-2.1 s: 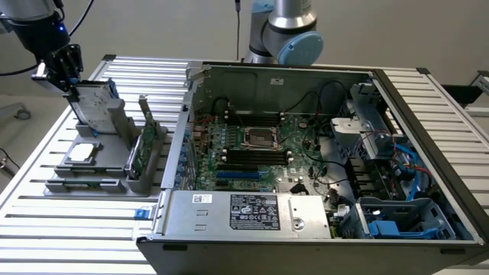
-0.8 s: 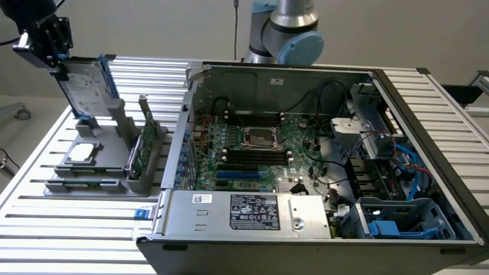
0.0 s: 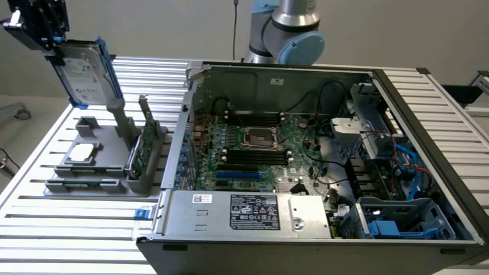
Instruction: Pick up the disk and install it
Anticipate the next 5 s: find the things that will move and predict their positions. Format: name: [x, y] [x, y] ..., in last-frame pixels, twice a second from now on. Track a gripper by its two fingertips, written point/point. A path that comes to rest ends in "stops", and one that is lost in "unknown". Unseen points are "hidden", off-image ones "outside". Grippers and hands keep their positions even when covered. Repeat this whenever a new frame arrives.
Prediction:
hard disk in blue caddy: [86, 73] [90, 64] [93, 55] [97, 47] [105, 39] [113, 31] [125, 30] [137, 29] [149, 29] [163, 29] [176, 32]
gripper: [67, 63]/[62, 69] [67, 54]/[62, 60] [69, 44]/[63, 50] [75, 34]/[69, 41] [82, 24]/[77, 31] [91, 15]/[86, 21] [101, 7]/[96, 13] [114, 7]/[109, 13] [127, 9]/[123, 15] [140, 11]/[136, 18] [153, 14]/[150, 20]

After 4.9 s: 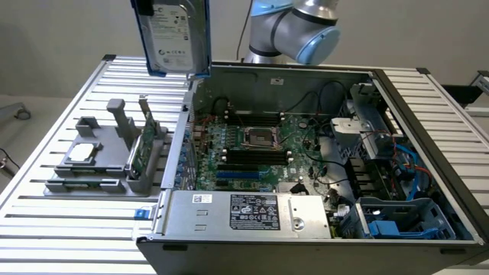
hard disk in blue caddy: [173, 31] [187, 34] [201, 37] [216, 40] [227, 44] [234, 49] [241, 53] [258, 56] [276, 59] [294, 61] [311, 64]
gripper: [150, 13]/[147, 20] [164, 16]/[161, 23] [178, 19]/[176, 26] [192, 21]/[190, 29] [206, 25]/[205, 32] [210, 31]/[209, 39] [215, 37]/[214, 46] [231, 40]/[231, 49] [248, 42]/[248, 51] [265, 45]/[266, 54] [282, 48]/[284, 58]

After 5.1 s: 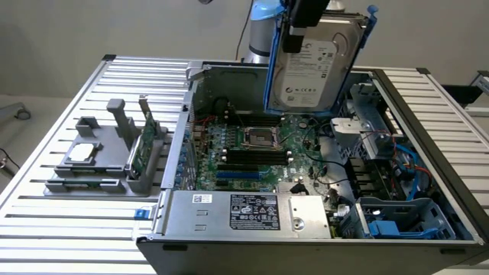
hard disk in blue caddy: [315, 64] [333, 68] [351, 72] [367, 77] [380, 84] [392, 91] [405, 98] [418, 105] [426, 118] [433, 131] [441, 144]
gripper: [285, 49]/[288, 58] [303, 52]/[307, 62] [321, 56]/[325, 67] [336, 61]/[340, 72] [350, 66]/[356, 77] [364, 72]/[370, 84] [376, 80]/[384, 92] [389, 88]/[398, 101] [403, 97]/[412, 111] [417, 107]/[428, 123] [426, 124]/[437, 141]

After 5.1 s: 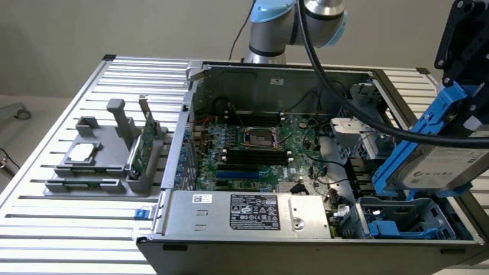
hard disk in blue caddy: [442, 147] [439, 153] [435, 159] [431, 166] [430, 167] [430, 169] [429, 170] stops
gripper: [427, 128]/[438, 145] [426, 137]/[437, 155] [423, 143]/[433, 160] [419, 148]/[429, 166] [418, 153]/[428, 170] stops

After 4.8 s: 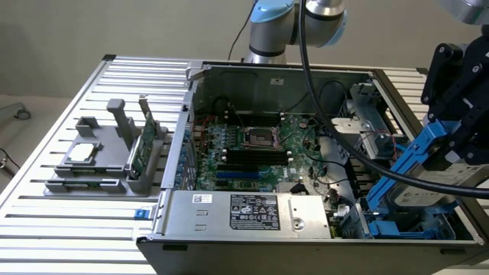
hard disk in blue caddy: [428, 172] [427, 173] [426, 174] [425, 175] [423, 177] [422, 179] [421, 181] [420, 182] [419, 184] stops
gripper: [416, 155]/[426, 172] [415, 156]/[425, 174] [415, 157]/[424, 174] [413, 159]/[422, 176] [412, 160]/[421, 177] [410, 162]/[419, 179] [409, 164]/[417, 181] [407, 165]/[416, 182] [406, 166]/[415, 183] stops

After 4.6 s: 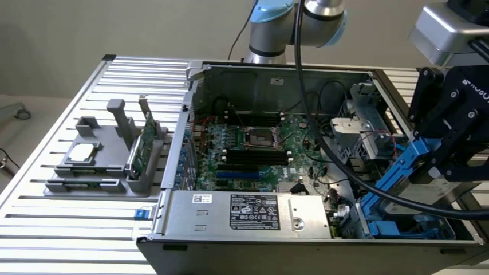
hard disk in blue caddy: [418, 186] [417, 188] [414, 192] [407, 202] [401, 211] [397, 217] stops
gripper: [404, 167]/[413, 184] [403, 169]/[411, 185] [402, 170]/[410, 186] [400, 168]/[411, 189] [399, 165]/[412, 192] [399, 166]/[412, 193] [407, 166]/[420, 193] [414, 173]/[423, 189] [417, 184]/[418, 185] [414, 188]/[415, 188] [411, 192]/[411, 192]

